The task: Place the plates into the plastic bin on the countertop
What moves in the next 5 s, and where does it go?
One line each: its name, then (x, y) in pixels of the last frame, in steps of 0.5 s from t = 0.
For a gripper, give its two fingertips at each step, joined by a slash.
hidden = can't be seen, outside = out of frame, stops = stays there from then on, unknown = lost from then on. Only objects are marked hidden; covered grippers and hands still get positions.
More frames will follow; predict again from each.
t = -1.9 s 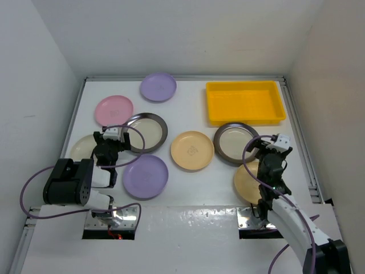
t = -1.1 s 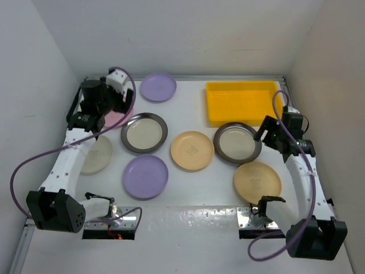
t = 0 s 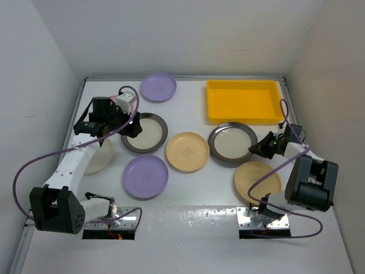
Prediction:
dark-rimmed cream plate: (233, 143) (233, 123) (239, 94) (238, 92) (237, 99) stops
dark-rimmed cream plate: (144, 132) (144, 132) (144, 132) (144, 132) (144, 132) (146, 132) (154, 131) (161, 130) (162, 130) (188, 105) (221, 94)
tan plate: (188, 152) (185, 152) (185, 152) (185, 152) (185, 152) (185, 153) (191, 155) (191, 156) (192, 159) (194, 162) (196, 164)
robot's left gripper: (129, 124)/(142, 129) (130, 125)/(143, 130) (117, 130)/(130, 130) (118, 148)/(129, 144) (122, 143)/(132, 139) (129, 137)/(133, 135) (138, 125)/(138, 124) (155, 115)/(155, 115) (155, 114)/(155, 114) (133, 87)/(149, 93) (122, 94)/(139, 98)
robot's right gripper: (250, 150)/(250, 150) (251, 131)/(251, 131) (255, 95)/(256, 95) (253, 100)/(253, 101) (252, 107)/(252, 108) (250, 104)/(259, 112) (216, 101)/(229, 101) (178, 112)/(187, 108) (174, 121)/(176, 120) (192, 99)/(193, 99) (254, 89)/(255, 90)

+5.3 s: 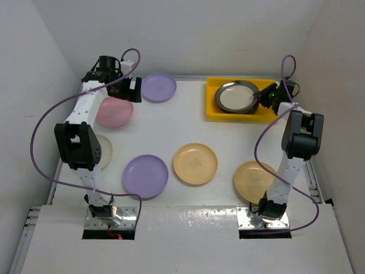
tan plate: (258, 182) (258, 182) (258, 182) (251, 169) (241, 147) (236, 124) (236, 82) (236, 96) stops
tan plate: (196, 164) (196, 164) (196, 164) (196, 164) (196, 164) (196, 164) (196, 164) (196, 164) (196, 164) (194, 163) (223, 111)
robot's left gripper: (124, 97)/(141, 101) (126, 101)/(142, 105) (129, 103)/(144, 107) (132, 104)/(146, 109) (132, 105)/(146, 110) (132, 105)/(146, 109) (129, 106)/(144, 110) (118, 106)/(133, 109) (107, 111)/(124, 113) (105, 116)/(123, 119) (108, 116)/(125, 119)
robot's right gripper: (254, 95)/(256, 97) (251, 94)/(267, 102) (267, 170)/(280, 187) (268, 184)/(270, 187) (259, 165)/(260, 165) (255, 127)/(256, 127) (256, 85)/(256, 85) (247, 98)/(261, 106) (200, 142)/(214, 138) (212, 157)/(213, 157) (253, 89)/(254, 89)

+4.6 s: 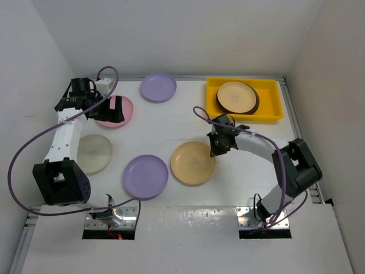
tan plate: (193, 163) (231, 98) (238, 93) (237, 96) stops
purple plate: (145, 176) (145, 176) (145, 176) (145, 176) (150, 166) (161, 139) (166, 125) (203, 102) (238, 88) (238, 95) (238, 96)
robot's left gripper: (105, 116)/(123, 119) (108, 116)/(125, 118) (109, 118)/(126, 120) (138, 149)/(146, 160) (139, 159)/(140, 161) (146, 119)/(146, 119) (152, 115)/(152, 115) (141, 99)/(154, 104) (113, 97)/(129, 98) (124, 91)/(139, 92) (136, 91)/(151, 92)
robot's right gripper: (212, 154)/(213, 154) (257, 87)/(257, 88) (247, 97)/(258, 106) (244, 103)/(262, 108) (222, 113)/(239, 114) (184, 127)/(198, 124) (183, 117)/(188, 117) (203, 105)/(204, 105) (257, 92)/(258, 93) (248, 98)/(261, 108) (247, 100)/(263, 107)

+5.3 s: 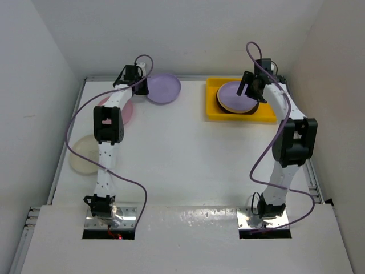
purple plate: (163, 88) (166, 101) (175, 116) (182, 113) (212, 97) (240, 90) (238, 95) stops
pink plate: (114, 111) (114, 111) (114, 111) (114, 111) (114, 111) (114, 111) (116, 112) (121, 113) (152, 111) (165, 107) (206, 95)
robot's left gripper: (148, 93)/(149, 93) (154, 92)/(154, 92) (166, 102)/(166, 102) (165, 101)/(167, 103) (153, 93)/(166, 99) (106, 93)/(123, 94) (84, 112)/(101, 110) (106, 112)/(106, 112) (149, 94)/(149, 94) (154, 96)/(154, 96) (126, 90)/(141, 95)
robot's right gripper: (241, 95)/(257, 100) (201, 99)/(209, 97) (193, 107)/(197, 107) (192, 113)/(193, 113) (237, 98)/(238, 98) (256, 97)/(259, 99) (250, 99)/(263, 106) (234, 86)/(250, 89) (181, 104)/(196, 102) (188, 107)/(189, 107) (234, 96)/(234, 97)

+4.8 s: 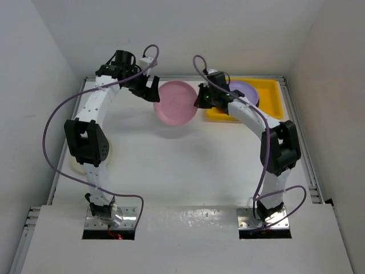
pink plate: (176, 103) (242, 85) (238, 93) stops
cream plate: (91, 154) (91, 154) (91, 154) (102, 154) (154, 115) (170, 108) (228, 86) (238, 90) stops
robot's left gripper: (146, 93)/(159, 100) (84, 110)/(102, 109) (69, 153)/(87, 150) (85, 157)/(85, 157) (139, 103)/(139, 103) (155, 98)/(155, 98) (136, 94)/(151, 100) (132, 96)/(146, 101) (131, 98)/(145, 103) (122, 125)/(137, 133) (115, 145)/(131, 155)
robot's right gripper: (197, 104)/(197, 104) (256, 98)/(257, 99) (249, 99)/(259, 107) (246, 88)/(260, 93) (182, 109)/(198, 105) (193, 107)/(193, 107) (242, 96)/(242, 96) (251, 99)/(256, 105) (255, 101)/(271, 112) (262, 151)/(278, 166) (259, 159)/(275, 174)

